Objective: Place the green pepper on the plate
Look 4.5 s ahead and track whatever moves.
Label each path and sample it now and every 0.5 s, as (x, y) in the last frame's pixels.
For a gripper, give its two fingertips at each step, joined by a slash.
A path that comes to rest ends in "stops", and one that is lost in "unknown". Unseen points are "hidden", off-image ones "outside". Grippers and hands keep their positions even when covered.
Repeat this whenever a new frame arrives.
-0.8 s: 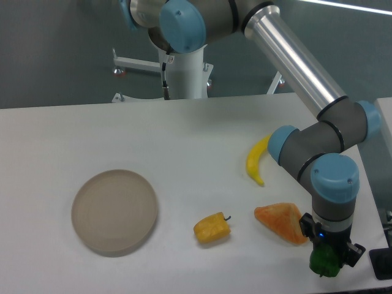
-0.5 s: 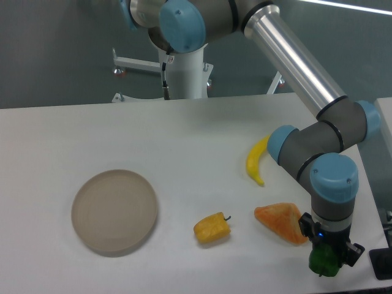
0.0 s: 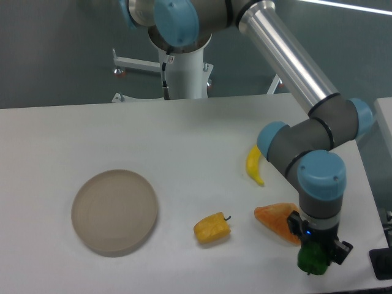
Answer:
green pepper: (314, 258) (270, 228) (191, 210) (146, 202) (128, 204) (113, 206) (113, 206) (114, 206) (115, 204) (115, 203)
gripper: (322, 260)/(310, 252) (280, 227)/(268, 221) (199, 199)/(187, 195) (128, 196)/(116, 193) (117, 201)/(105, 199) (119, 202)/(108, 200) (120, 202)/(108, 200) (121, 203)/(107, 200) (129, 202)/(97, 195) (132, 202)/(99, 195)

